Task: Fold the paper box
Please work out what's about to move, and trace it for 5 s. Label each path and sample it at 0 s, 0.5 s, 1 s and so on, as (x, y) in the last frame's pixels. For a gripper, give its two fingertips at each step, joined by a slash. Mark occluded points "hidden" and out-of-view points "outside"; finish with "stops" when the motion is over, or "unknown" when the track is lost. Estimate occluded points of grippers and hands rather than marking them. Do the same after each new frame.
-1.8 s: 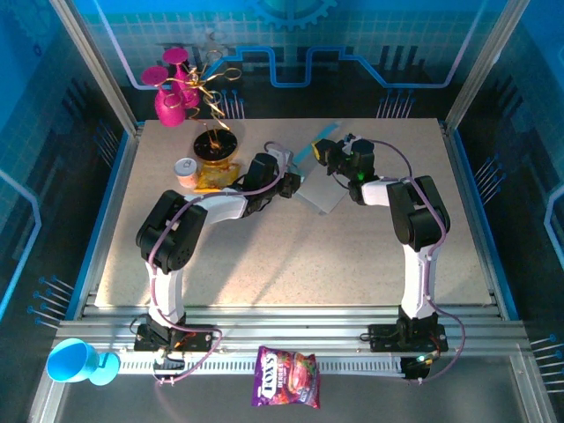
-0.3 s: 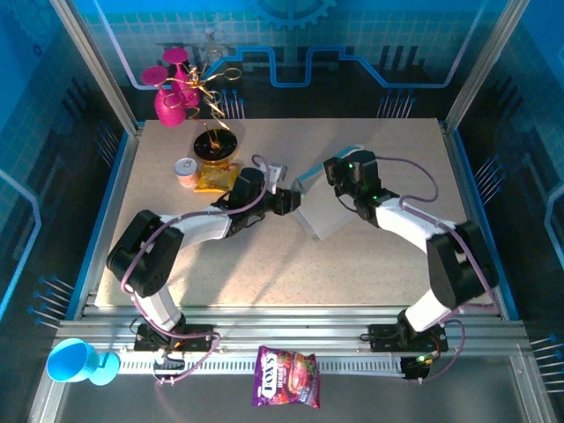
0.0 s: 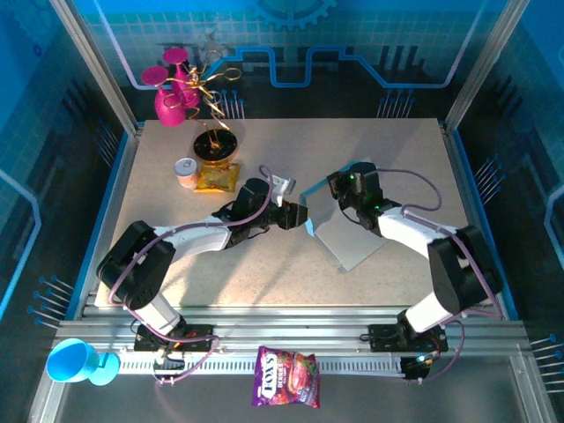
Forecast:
blue and white paper box: (350, 215) (352, 212) (353, 205) (356, 199) (359, 200) (360, 200) (360, 200) (360, 199) (360, 199) (360, 199) (354, 200)
robot's left gripper: (300, 208)/(309, 211) (294, 214)/(304, 217) (290, 218)/(295, 219) (305, 210)/(311, 211) (313, 213)/(318, 215) (317, 211)/(322, 213) (319, 209)/(327, 212) (316, 206)/(327, 210) (313, 204)/(326, 208) (315, 201)/(322, 203) (315, 198)/(319, 200)
robot's right gripper: (330, 178)/(330, 178) (331, 175)/(331, 176) (332, 170)/(332, 170) (336, 168)/(336, 169) (336, 170)/(336, 171) (337, 169)/(337, 170) (337, 169)/(337, 170) (338, 169)/(338, 169) stops

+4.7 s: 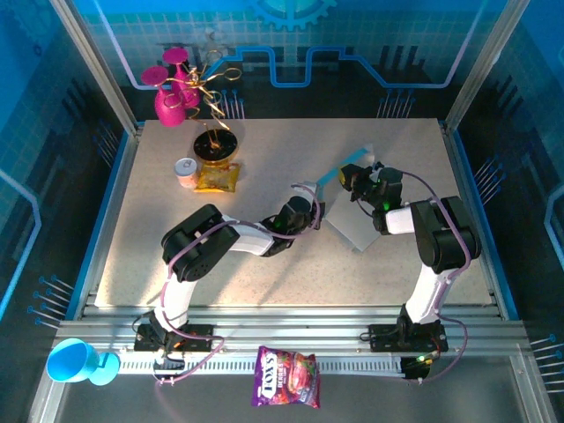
blue and white paper box: (360, 199) (350, 200) (340, 200) (328, 202) (313, 207) (312, 209) (312, 211) (314, 206) stops
robot's left gripper: (315, 201)/(320, 202) (315, 197)/(317, 198) (314, 195)/(314, 195) (284, 184)/(284, 184) (275, 185)/(275, 185) (274, 185)/(274, 186) (276, 185)/(276, 185) (277, 181)/(278, 181) stops
robot's right gripper: (338, 168)/(338, 169) (342, 166)/(342, 166) (343, 161)/(341, 175) (362, 138)/(366, 157) (368, 145)/(375, 157) (350, 148)/(358, 160) (344, 157)/(353, 168) (344, 156)/(347, 161) (345, 150)/(348, 159) (362, 177)/(368, 187) (348, 192)/(356, 200)

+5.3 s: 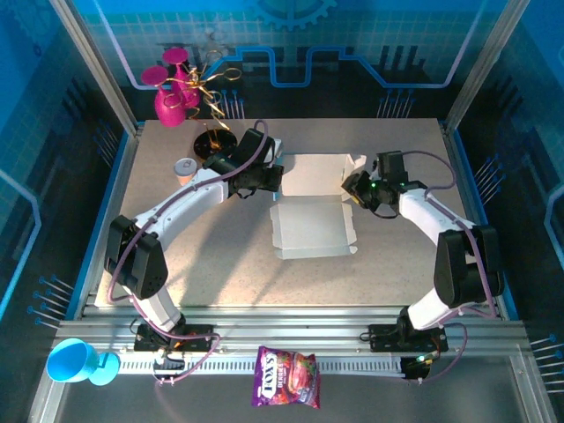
blue and white paper box: (316, 204) (315, 201) (314, 199) (317, 192) (320, 185) (321, 187) (322, 188) (324, 187) (324, 186) (321, 188) (320, 189)
robot's left gripper: (276, 179)/(276, 179) (277, 178)/(277, 178) (275, 177)/(275, 177) (274, 168)/(274, 168) (279, 164)/(279, 164) (279, 165)/(279, 165) stops
robot's right gripper: (344, 188)/(351, 195) (336, 185)/(342, 192) (327, 189)/(334, 196) (365, 136)/(372, 145) (376, 142)/(380, 148) (364, 150)/(373, 153) (353, 154)/(359, 156) (351, 154)/(360, 154) (346, 152)/(356, 152) (348, 154)/(351, 154) (347, 158)/(349, 158)

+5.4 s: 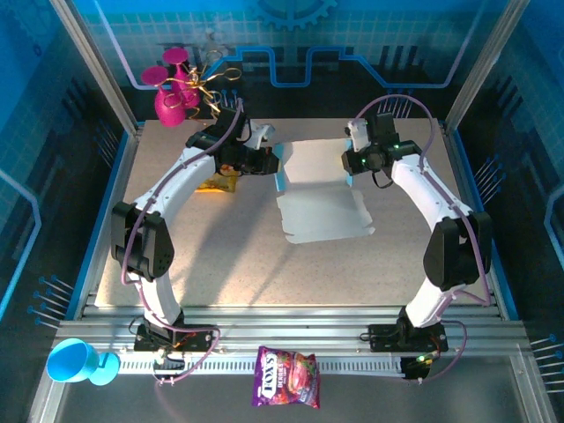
blue and white paper box: (320, 190) (318, 187) (309, 189) (311, 201) (311, 210) (311, 212) (310, 211) (306, 211) (307, 212) stops
robot's left gripper: (279, 169)/(279, 169) (278, 166)/(278, 166) (271, 169)/(271, 169) (275, 180)/(275, 180) (276, 200)/(277, 200) (276, 203)/(279, 202) (277, 203)/(278, 203) (273, 202)/(274, 202) (273, 203)/(273, 203) (270, 204)/(273, 204) (266, 199)/(277, 197)
robot's right gripper: (345, 162)/(349, 161) (348, 156)/(349, 156) (342, 159)/(343, 159) (342, 167)/(343, 167) (338, 181)/(339, 181) (337, 185)/(338, 185) (336, 184)/(337, 184) (334, 184)/(334, 183) stops

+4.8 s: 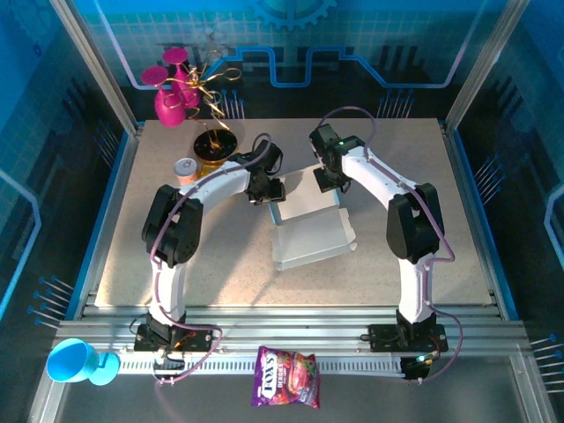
robot's left gripper: (267, 201)/(279, 200) (265, 200)/(274, 199) (267, 200)/(268, 200) (266, 200)/(268, 200) (264, 203)/(275, 201) (272, 207)/(272, 207) (263, 187)/(276, 180) (252, 196)/(264, 189) (252, 189)/(261, 178) (260, 194)/(265, 185) (264, 200)/(266, 195)

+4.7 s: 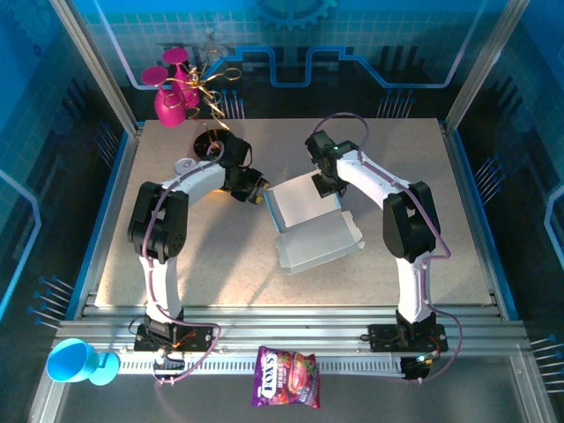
blue and white paper box: (312, 219) (313, 220) (313, 221) (314, 222) (314, 222) (314, 219) (315, 212) (313, 205) (315, 201) (323, 188) (321, 193)
robot's left gripper: (262, 198)/(266, 190) (265, 199)/(266, 197) (259, 203)/(266, 190) (262, 211)/(272, 201) (269, 226)/(275, 221) (273, 223)/(274, 222) (274, 221)/(274, 220) (275, 218)/(275, 218) (275, 219)/(278, 217) (283, 212)/(297, 193) (261, 176)/(269, 159)
robot's right gripper: (332, 188)/(333, 188) (332, 190)/(333, 190) (332, 192)/(333, 191) (332, 191)/(332, 191) (331, 192)/(332, 191) (327, 188)/(330, 186) (316, 167)/(341, 160) (346, 217)/(366, 227) (338, 220)/(341, 222) (348, 177)/(349, 177) (334, 182)/(334, 182)

